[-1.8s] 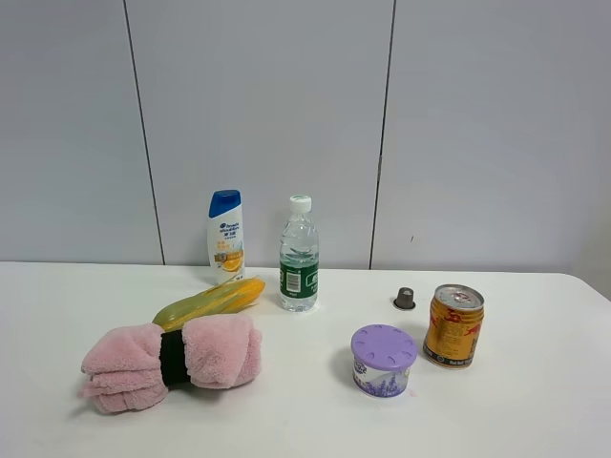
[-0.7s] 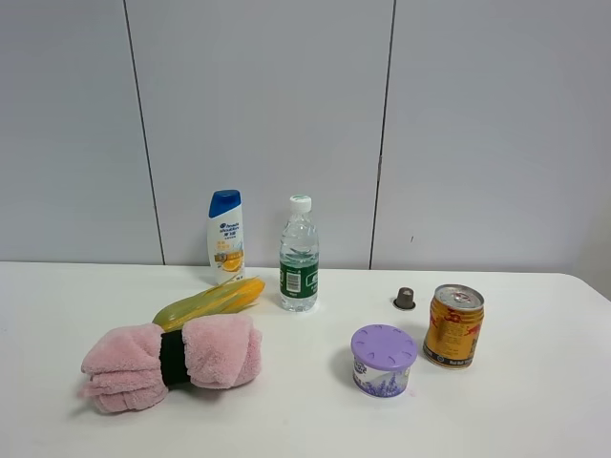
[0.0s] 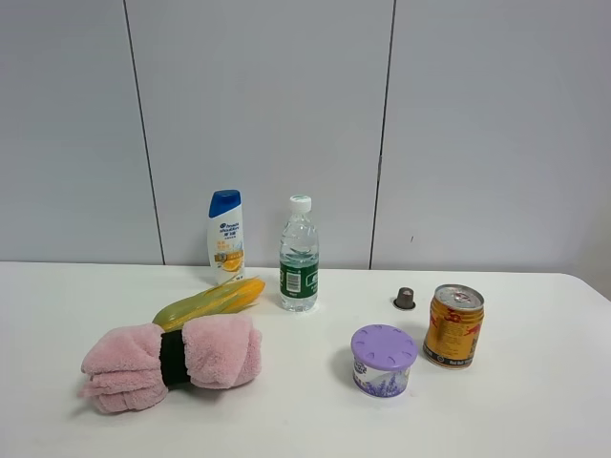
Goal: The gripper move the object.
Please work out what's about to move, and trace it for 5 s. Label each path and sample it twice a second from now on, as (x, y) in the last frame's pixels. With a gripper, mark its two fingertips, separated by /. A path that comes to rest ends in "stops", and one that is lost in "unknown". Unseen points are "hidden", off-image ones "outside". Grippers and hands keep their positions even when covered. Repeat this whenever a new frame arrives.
black robot gripper: outside outside (22, 92)/(0, 105) (110, 114)/(67, 125) (247, 185)/(207, 182) (347, 255)/(317, 240) (388, 296)/(358, 273) (407, 327)/(377, 298) (420, 351)/(387, 317) (425, 367)/(389, 331) (425, 377)/(387, 340)

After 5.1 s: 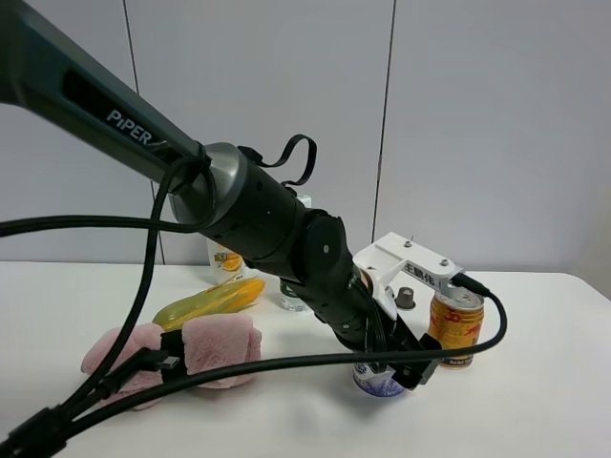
purple-lidded air freshener tub: (384, 361) (385, 360) (386, 335) (388, 273) (281, 222) (177, 201) (134, 232) (131, 262) (140, 259) (138, 276) (139, 274)
black robot gripper: (425, 380)/(387, 342) (419, 393)/(381, 349) (427, 356)/(383, 323) (428, 288)/(381, 265) (315, 238)/(264, 222) (210, 212)/(158, 204) (163, 236)/(121, 230) (157, 267)/(121, 256) (165, 265)/(130, 254) (164, 281)/(129, 269) (165, 280)/(130, 268)

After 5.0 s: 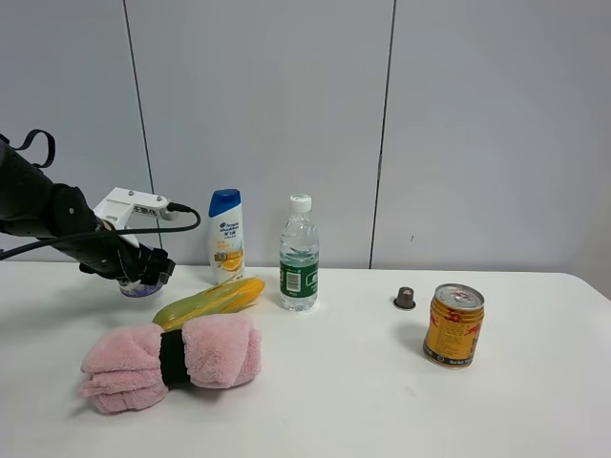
purple-lidded air freshener tub: (139, 274) (138, 281) (137, 286) stops
black robot gripper: (165, 280)/(130, 267) (166, 287)/(129, 275) (172, 292)/(116, 279) (172, 239)/(107, 235) (150, 172)/(76, 171) outside outside outside outside outside outside

